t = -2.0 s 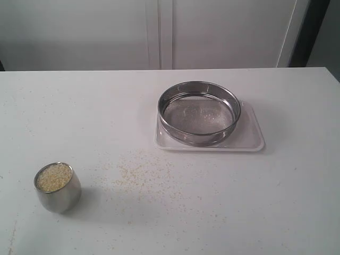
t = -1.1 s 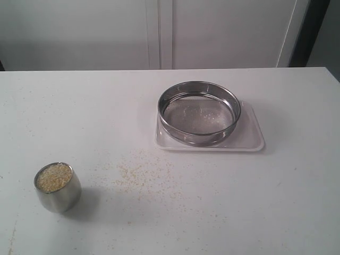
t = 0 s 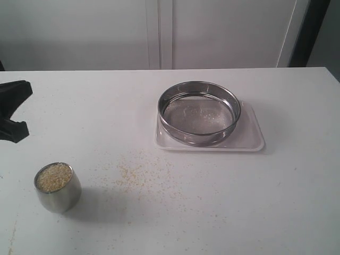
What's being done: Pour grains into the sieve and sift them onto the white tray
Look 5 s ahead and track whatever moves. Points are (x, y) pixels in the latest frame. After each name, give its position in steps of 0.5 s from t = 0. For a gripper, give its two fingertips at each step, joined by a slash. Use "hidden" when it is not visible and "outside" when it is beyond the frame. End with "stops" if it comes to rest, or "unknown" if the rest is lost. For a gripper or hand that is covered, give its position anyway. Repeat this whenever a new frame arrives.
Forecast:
small steel cup: (58, 188) (58, 188) (58, 188) (58, 188) (58, 188) (58, 188) (58, 188) (59, 186) (61, 184) (59, 180) (55, 173)
yellow grains: (56, 183) (56, 183) (56, 183) (56, 183) (56, 183) (56, 183) (56, 183) (57, 181) (59, 179) (58, 176) (53, 168)
robot's left gripper: (22, 56)/(24, 57) (61, 84)/(63, 85) (65, 121)/(68, 123) (62, 116)/(84, 137) (79, 133)/(102, 158) (76, 135)/(101, 159) (77, 159)/(102, 178) (82, 165)/(104, 182) (84, 165)/(104, 180) (83, 163)/(103, 178) (77, 155)/(99, 171)

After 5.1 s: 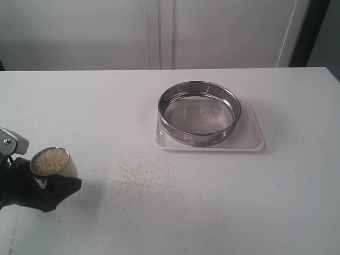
small steel cup: (54, 172) (56, 142) (73, 110) (100, 74) (135, 61) (165, 61) (177, 62) (183, 62) (181, 68) (184, 68) (186, 71)
yellow grains: (52, 167) (54, 138) (72, 106) (98, 70) (134, 58) (164, 57) (176, 59) (183, 59) (183, 66) (185, 66) (187, 69)
robot's left gripper: (76, 151)/(98, 166) (69, 126)/(92, 136) (94, 99)/(120, 109) (120, 59)/(150, 66) (159, 55)/(191, 60) (190, 61)/(223, 62) (200, 60)/(234, 64) (204, 49)/(238, 57) (206, 55)/(239, 66) (207, 55)/(240, 66) (209, 56)/(243, 67)

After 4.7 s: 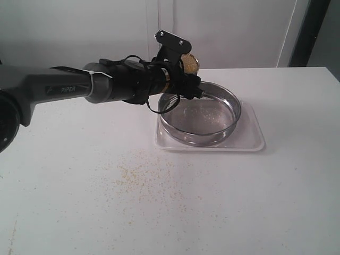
small steel cup: (185, 69) (186, 72) (183, 89) (182, 87) (181, 88) (181, 87) (183, 86) (185, 80) (190, 83) stops
yellow grains: (186, 66) (188, 71) (186, 89) (186, 88) (186, 90) (187, 92) (189, 95) (192, 94) (197, 102) (197, 107) (198, 112)
robot's left gripper: (207, 55)/(241, 66) (211, 52)/(244, 66) (203, 54)/(233, 76) (201, 50)/(228, 76) (201, 44)/(227, 70) (201, 46)/(224, 74) (206, 42)/(226, 73) (208, 37)/(226, 70) (217, 34)/(232, 69) (216, 37)/(228, 73) (220, 35)/(228, 72)

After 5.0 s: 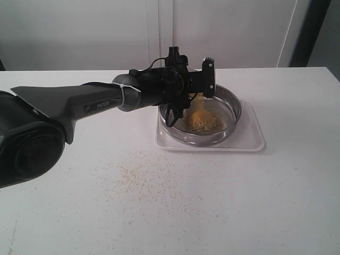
small steel cup: (188, 84) (188, 83) (188, 82) (189, 81) (190, 81) (190, 80) (191, 79) (190, 77) (191, 73) (192, 61) (194, 55)
yellow grains: (198, 112) (199, 114) (200, 116) (200, 117) (200, 118) (199, 119) stops
robot's left gripper: (220, 35)/(228, 72) (222, 33)/(227, 70) (221, 31)/(224, 69) (222, 30)/(221, 68) (227, 31)/(222, 69) (230, 31)/(220, 69) (236, 33)/(222, 69) (238, 32)/(219, 67) (247, 30)/(221, 61) (237, 15)/(213, 49) (230, 6)/(208, 42)

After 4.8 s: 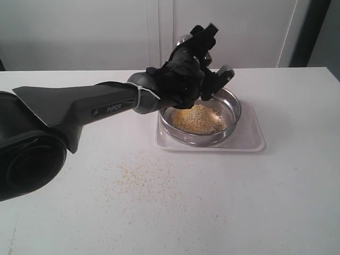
small steel cup: (193, 53) (194, 57) (195, 61) (194, 67) (179, 72) (146, 69) (110, 72) (59, 74) (41, 90) (49, 95) (59, 98)
robot's left gripper: (244, 3)/(221, 41) (236, 11)/(213, 47) (206, 5)/(210, 49) (219, 9)/(233, 53) (208, 8)/(225, 56) (153, 1)/(185, 51) (131, 18)/(157, 80) (69, 52)/(100, 69) (43, 73)/(78, 72) (52, 71)/(84, 69) (72, 74)/(101, 72)

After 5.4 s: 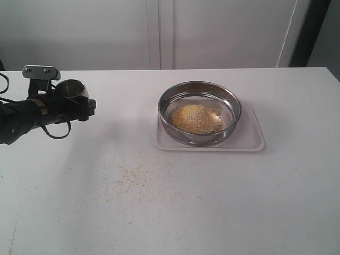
small steel cup: (72, 97) (78, 104) (79, 110) (81, 112) stops
robot's left gripper: (83, 72)/(111, 70) (89, 79)/(117, 78) (93, 87)/(119, 86) (96, 87)/(122, 87) (92, 84)/(125, 88) (88, 78)/(122, 80) (71, 72)/(109, 72) (88, 63)/(92, 63) outside outside outside

